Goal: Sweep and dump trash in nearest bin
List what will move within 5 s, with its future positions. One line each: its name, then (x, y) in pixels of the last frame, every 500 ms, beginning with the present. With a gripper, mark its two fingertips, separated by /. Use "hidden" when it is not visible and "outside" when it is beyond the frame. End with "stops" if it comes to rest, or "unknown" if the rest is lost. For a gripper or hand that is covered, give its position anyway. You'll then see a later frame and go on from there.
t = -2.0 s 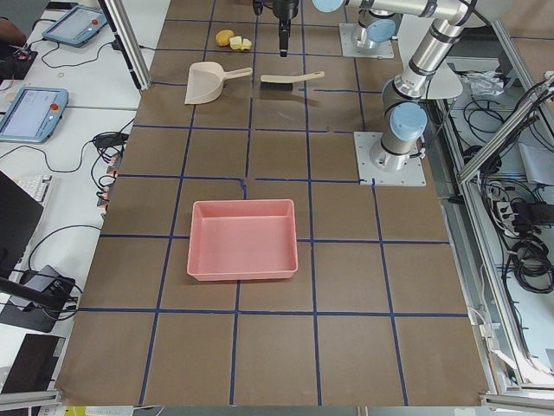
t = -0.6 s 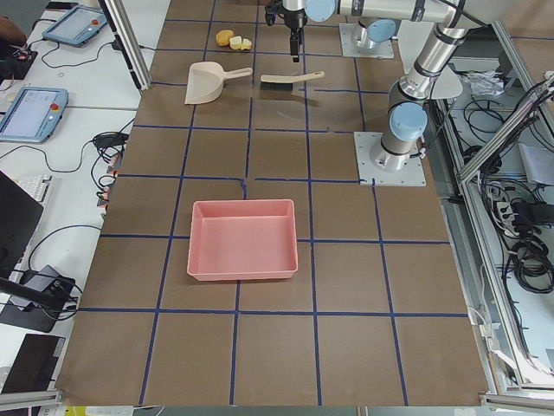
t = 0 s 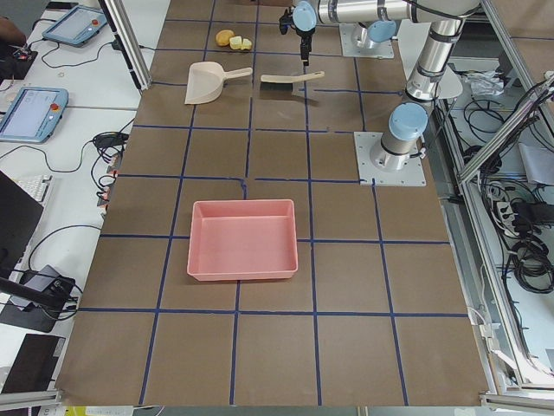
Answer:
beige hand brush with black bristles: (287, 81) (287, 81) (287, 80) (287, 79) (287, 77) (285, 74) (282, 71) (271, 66) (250, 56) (233, 40) (232, 37)
robot's left gripper: (307, 66)/(309, 53) (311, 79)/(314, 67) (313, 83)/(316, 72) (314, 82)/(316, 75) (314, 80)/(315, 76) (316, 75)/(317, 71) (321, 74)/(321, 69) (305, 67)/(305, 62) (287, 58)/(287, 53) (270, 44)/(270, 39) (269, 41)/(269, 36)
robot's right gripper: (254, 2)/outside (252, 4)/outside (252, 4)/outside (252, 4)/outside (252, 5)/outside (253, 6)/outside (255, 11)/(252, 1) (256, 21)/(253, 10) (253, 44)/(249, 32) (250, 74)/(248, 61) (249, 80)/(248, 67)

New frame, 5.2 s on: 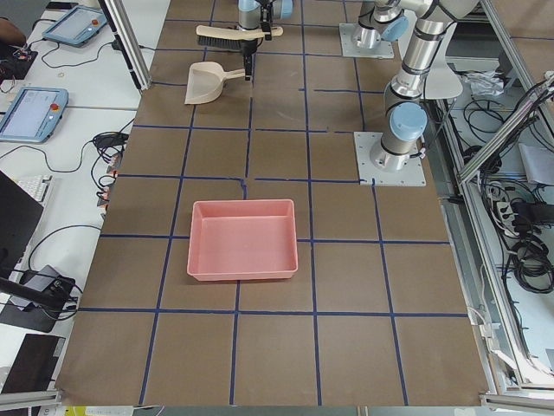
beige dustpan: (209, 81) (209, 82) (209, 82) (209, 82) (209, 83) (209, 83) (209, 77) (207, 65) (205, 54) (215, 33) (224, 12)
robot's right gripper: (249, 81)/(248, 69) (246, 78)/(245, 68) (246, 79)/(246, 71) (246, 80)/(246, 73) (245, 79)/(245, 73) (246, 79)/(246, 74) (246, 79)/(246, 74) (245, 71)/(244, 67) (244, 45)/(242, 41) (251, 5)/(248, 2) outside

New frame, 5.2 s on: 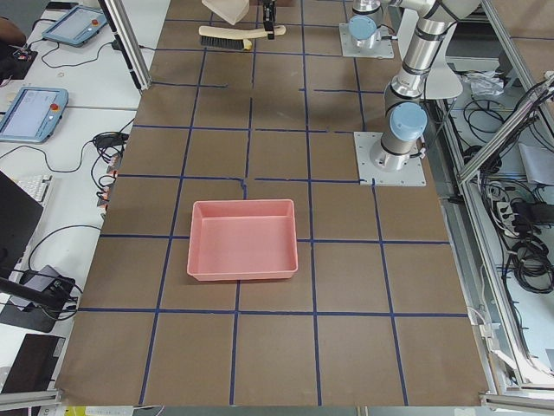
beige hand brush with black bristles: (235, 36) (235, 36) (235, 36) (239, 37) (243, 38) (246, 38) (250, 40) (254, 41) stops
beige dustpan: (228, 5) (231, 6) (234, 7) (235, 12) (236, 17) (237, 21) stops
robot's left gripper: (271, 40)/(272, 35) (272, 40)/(272, 35) (272, 40)/(273, 35) (273, 40)/(273, 35) (270, 40)/(271, 36) (274, 39)/(276, 36) (273, 37)/(275, 34) (281, 34)/(281, 31) stops

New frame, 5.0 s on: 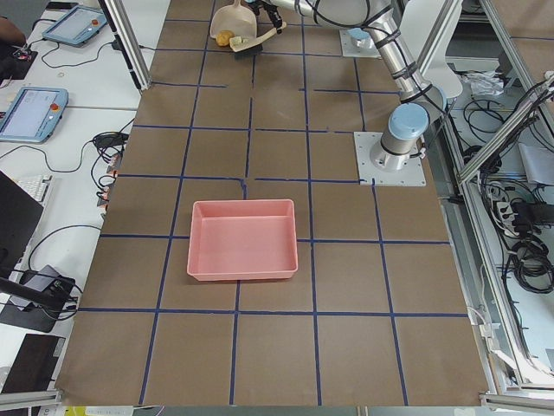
beige hand brush with black bristles: (255, 43) (254, 40) (253, 37) (254, 30) (255, 22) (256, 13) (244, 24) (230, 37) stops
yellow sponge piece: (235, 42) hidden hidden hidden hidden (229, 28) stops
yellow sponge piece: (246, 42) hidden hidden hidden hidden (248, 29) stops
robot's left gripper: (280, 34)/(278, 31) (278, 37)/(277, 34) (280, 35)/(279, 32) (280, 33)/(280, 29) (280, 30)/(281, 27) (284, 18)/(285, 14) (268, 27)/(266, 24) (256, 34)/(254, 30) (255, 38)/(253, 34) (256, 39)/(255, 35) (259, 41)/(259, 37)

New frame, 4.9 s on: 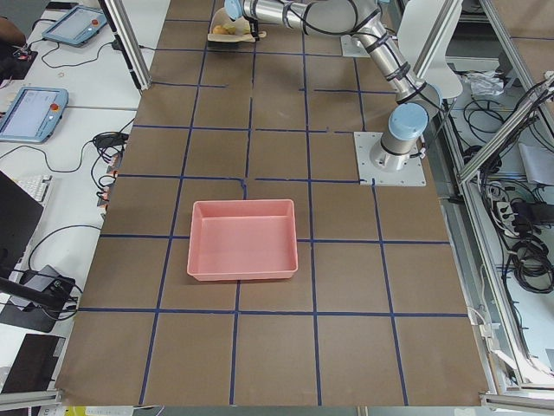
beige hand brush with black bristles: (231, 40) (235, 33) (240, 25) (239, 31) (239, 37) (241, 45) (262, 67) (275, 79) (277, 78) stops
beige dustpan: (234, 21) (234, 21) (234, 21) (233, 21) (233, 21) (233, 21) (230, 14) (229, 10) hidden hidden hidden
orange-brown food lump: (220, 32) (222, 28) (224, 24) (224, 25) (225, 25) (225, 24) (224, 14) (224, 8) hidden hidden hidden
yellow sponge piece: (229, 29) hidden hidden hidden hidden (238, 21) (237, 12) (236, 7) hidden hidden hidden
yellow sponge piece: (248, 29) hidden hidden hidden hidden (246, 28) (244, 20) (243, 16) hidden hidden hidden
robot's left gripper: (258, 40)/(258, 37) (261, 38)/(263, 34) (262, 35)/(264, 31) (263, 26)/(266, 22) (263, 32)/(265, 28) (267, 50)/(269, 47) (291, 76)/(292, 73) (308, 77)/(308, 74) stops

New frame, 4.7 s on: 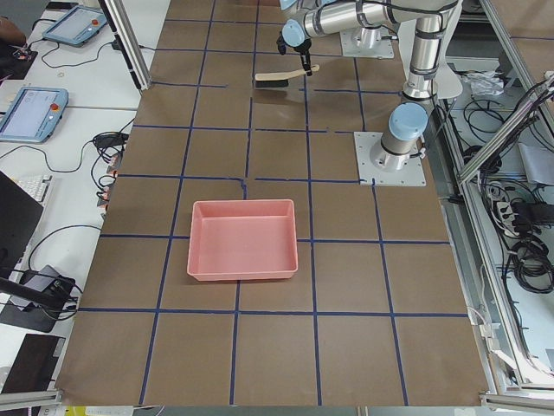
robot's left gripper: (310, 75)/(310, 72) (310, 77)/(310, 73) (311, 79)/(310, 75) (311, 80)/(311, 77) (311, 80)/(310, 75) (310, 81)/(309, 72) (305, 79)/(305, 66) (289, 72)/(290, 57) (269, 62)/(270, 46) (270, 52)/(274, 35) (270, 44)/(274, 26)

